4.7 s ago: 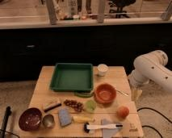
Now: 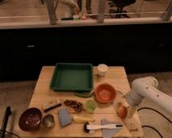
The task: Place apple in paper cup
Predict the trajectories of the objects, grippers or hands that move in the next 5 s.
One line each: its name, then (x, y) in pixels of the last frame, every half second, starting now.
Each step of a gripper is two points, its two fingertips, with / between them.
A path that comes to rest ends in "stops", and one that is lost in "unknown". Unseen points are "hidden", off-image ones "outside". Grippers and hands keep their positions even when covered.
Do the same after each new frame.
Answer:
red apple: (123, 112) (123, 112) (123, 112) (123, 112) (122, 111) (122, 108) (122, 104) (122, 100) (122, 96) (123, 91) (123, 87)
robot's right gripper: (128, 118)/(122, 100) (129, 119)/(123, 101) (129, 120)/(123, 102) (129, 121)/(122, 103) (128, 121)/(121, 106) (125, 115)/(123, 110) (125, 110)/(124, 109) (128, 105)/(127, 104) (129, 100)/(129, 99) (128, 94)/(128, 93) (124, 88)/(124, 87)

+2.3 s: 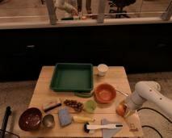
red apple: (122, 110) (122, 106) (122, 102) (122, 97) (123, 93) (123, 89) (123, 85) (121, 83) (120, 81) (119, 79) (117, 77)
robot's right gripper: (125, 118)/(121, 109) (124, 112)/(124, 111) (127, 108)/(126, 106) (129, 102)/(129, 101) (129, 97)/(129, 95) (126, 91)/(126, 90) (123, 86)/(122, 85) (120, 82)/(120, 81) (119, 79)/(119, 78) (118, 76)/(118, 75) (117, 74)/(117, 73)

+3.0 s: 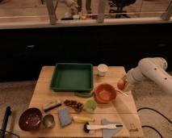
red apple: (123, 85) (121, 83) (120, 81) (119, 79) (117, 77) (116, 75) (115, 73) (113, 71) (112, 70) (111, 68) (109, 66)
robot's right gripper: (123, 86)/(122, 85) (120, 82)/(120, 81) (119, 79)/(119, 78) (118, 76)/(118, 75) (117, 74)/(117, 73) (115, 72)/(114, 71) (113, 71)/(112, 70) (111, 69)/(111, 68) (110, 68)/(110, 67) (110, 67)/(109, 66) (109, 66)/(109, 65)

